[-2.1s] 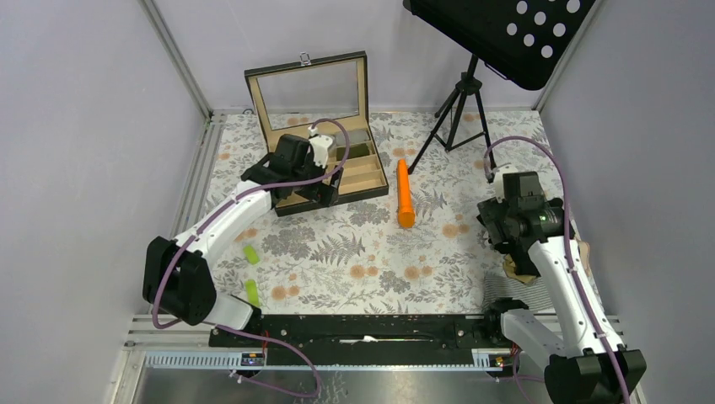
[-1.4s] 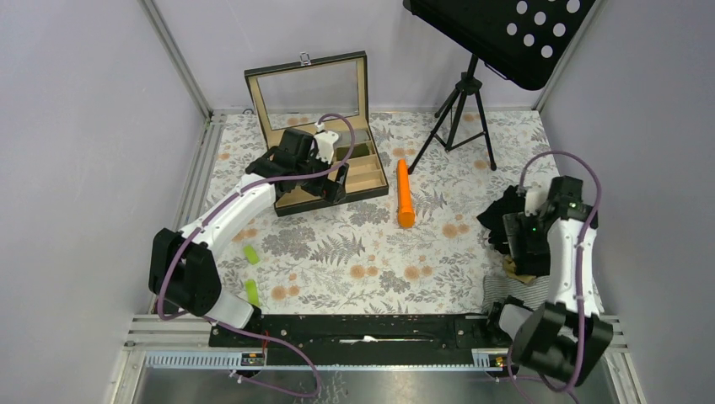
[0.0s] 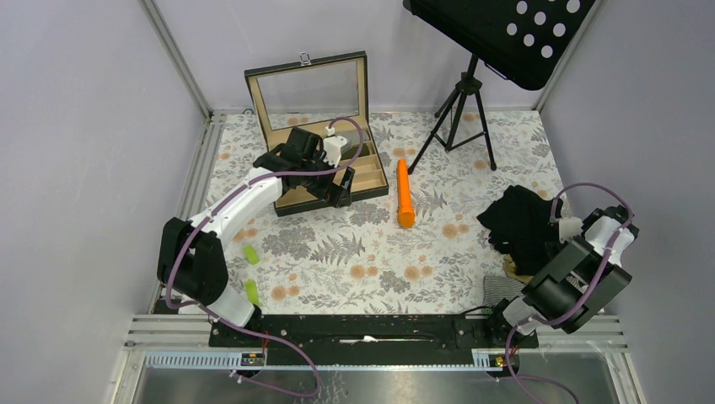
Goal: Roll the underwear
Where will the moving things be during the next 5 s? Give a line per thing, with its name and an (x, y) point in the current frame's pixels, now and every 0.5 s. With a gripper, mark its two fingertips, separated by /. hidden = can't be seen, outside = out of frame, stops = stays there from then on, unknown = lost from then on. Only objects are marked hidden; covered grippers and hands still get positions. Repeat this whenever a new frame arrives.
grey striped underwear: (534, 292) (537, 291) (545, 275) (519, 223) (418, 239) (404, 253) (409, 263) stops
robot's left gripper: (328, 189)/(351, 203) (329, 191)/(351, 204) (335, 189)/(357, 201) (338, 187)/(359, 198) (317, 187)/(338, 203) (336, 199)/(351, 215) (370, 220)/(380, 231) (381, 231)/(392, 239) (381, 213)/(390, 213) (378, 241)/(386, 237) (387, 235)/(392, 232)
robot's right gripper: (557, 287)/(579, 284) (567, 288)/(568, 288) (596, 258)/(596, 258) (520, 195)/(520, 195) (416, 216)/(416, 216) (414, 228)/(414, 228) (433, 248)/(434, 245) (442, 231)/(451, 220) (439, 222)/(453, 213) (439, 216)/(453, 208) (440, 214)/(454, 206)

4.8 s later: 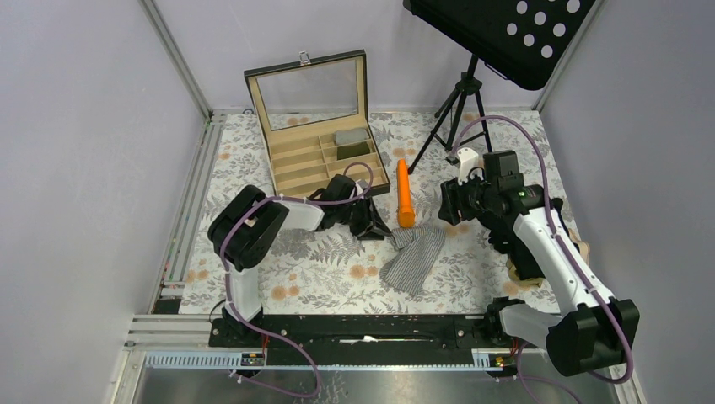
grey striped underwear: (412, 259) (412, 259) (412, 259) (412, 259) (412, 259) (412, 259) (412, 258) (410, 256) (408, 254) (408, 253) (392, 235)
robot's left gripper: (385, 237)/(390, 233) (385, 236)/(390, 233) (332, 187)/(342, 181) (283, 186)/(295, 176) (279, 192)/(291, 182) (277, 193)/(289, 182) (312, 197)/(325, 191) (369, 219)/(381, 222) (375, 236)/(385, 239) (384, 238)/(388, 239) (356, 199)/(356, 199)
robot's right gripper: (439, 215)/(453, 207) (434, 218)/(447, 209) (398, 224)/(406, 218) (386, 239)/(394, 231) (392, 236)/(398, 230) (396, 235)/(397, 235) (400, 204)/(400, 204) (437, 227)/(437, 227) (437, 224)/(437, 224) (439, 224)/(439, 224) (423, 198)/(423, 198)

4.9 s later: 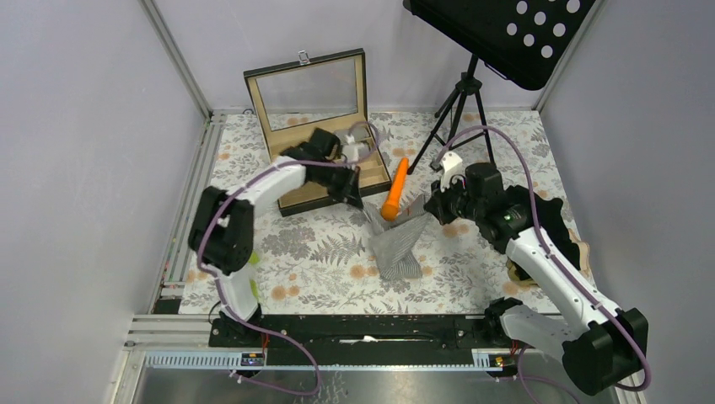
grey striped underwear: (397, 240) (358, 201) (349, 253) (369, 268) (370, 269) (370, 269) (370, 269) (370, 269) (370, 269) (373, 233) (375, 230)
robot's left gripper: (362, 207)/(363, 207) (305, 195)/(306, 195) (278, 240)/(279, 240) (302, 228)/(309, 236) (322, 221)/(337, 231) (327, 235)/(342, 241) (326, 234)/(339, 237) (332, 236)/(338, 238) (336, 236)/(337, 236) (320, 212)/(321, 212) (302, 196)/(303, 197)
robot's right gripper: (425, 205)/(425, 205) (409, 177)/(409, 177) (400, 224)/(400, 224) (415, 220)/(420, 219) (425, 223)/(439, 220) (430, 234)/(443, 233) (428, 237)/(439, 238) (430, 232)/(441, 235) (429, 229)/(429, 229) (427, 196)/(427, 196) (425, 177)/(425, 177)

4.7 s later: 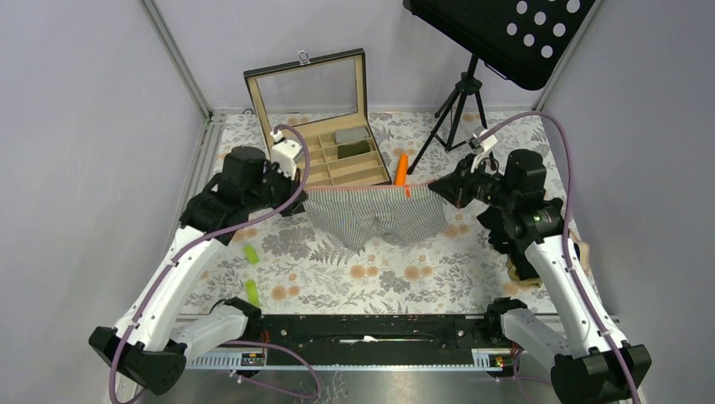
grey striped underwear: (375, 214) (375, 244) (373, 263) (371, 265) (369, 265) (365, 264) (363, 263) stops
robot's left gripper: (306, 195)/(306, 195) (294, 218)/(295, 218) (315, 207)/(322, 209) (321, 195)/(331, 197) (338, 222)/(343, 223) (309, 233)/(310, 233) (322, 219)/(326, 220) (324, 216)/(329, 217) (318, 221)/(324, 223) (313, 225)/(317, 226) (298, 225)/(303, 227)
robot's right gripper: (430, 183)/(430, 183) (426, 205)/(426, 205) (418, 206)/(422, 205) (427, 205)/(435, 205) (418, 221)/(422, 220) (410, 225)/(414, 224) (404, 220)/(407, 219) (382, 221)/(382, 221) (395, 218)/(395, 218) (390, 213)/(391, 213) (379, 212)/(381, 210)

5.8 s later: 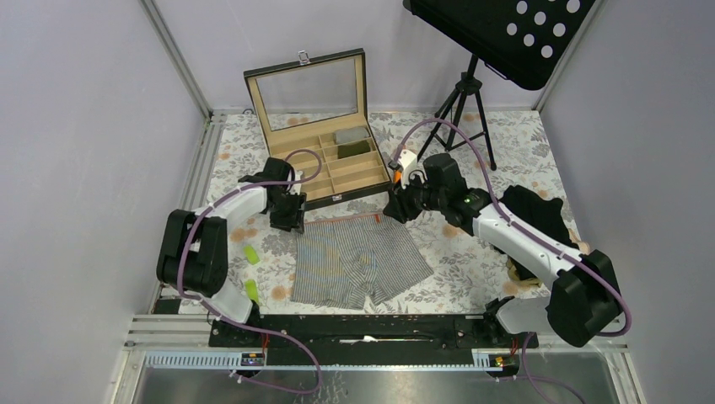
grey striped underwear: (359, 260) (358, 260) (358, 260) (356, 260) (355, 260) (355, 260) (355, 259) (352, 258) (351, 258) (348, 256) (343, 253)
robot's left gripper: (291, 230)/(302, 231) (296, 228)/(305, 228) (294, 224)/(306, 225) (295, 223)/(302, 223) (299, 223)/(300, 223) (300, 222)/(300, 222) (299, 222)/(300, 222) (297, 221)/(298, 221) (297, 222)/(297, 222) (297, 223)/(297, 223) (287, 212)/(288, 212)
robot's right gripper: (383, 211)/(390, 204) (384, 215)/(391, 206) (381, 219)/(387, 211) (379, 219)/(385, 211) (348, 228)/(351, 218) (309, 270)/(307, 260) (289, 299)/(284, 288) (294, 303)/(288, 294) (289, 301)/(283, 291) (286, 298)/(284, 294) (275, 289)/(275, 289)

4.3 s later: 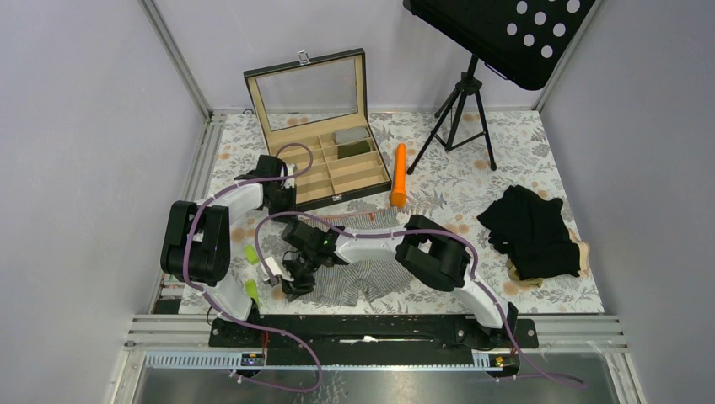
grey striped underwear: (351, 258) (345, 254) (343, 251) (351, 245) (358, 243) (362, 243) stops
robot's left gripper: (297, 223)/(297, 222) (293, 223)/(293, 223) (292, 199)/(292, 199) (333, 180)/(334, 180) (361, 187)/(362, 187) (370, 192)/(370, 192) (372, 191)/(373, 191) (373, 189)/(373, 190) (378, 199)/(379, 199) (381, 202)/(382, 202) (382, 193)/(393, 194)
robot's right gripper: (289, 301)/(284, 293) (282, 295)/(282, 295) (270, 267)/(270, 267) (306, 238)/(306, 238) (343, 235)/(343, 235) (360, 241)/(360, 241) (374, 245)/(374, 245) (377, 245)/(377, 245) (386, 256)/(386, 256) (389, 258)/(389, 258) (400, 257)/(400, 251)

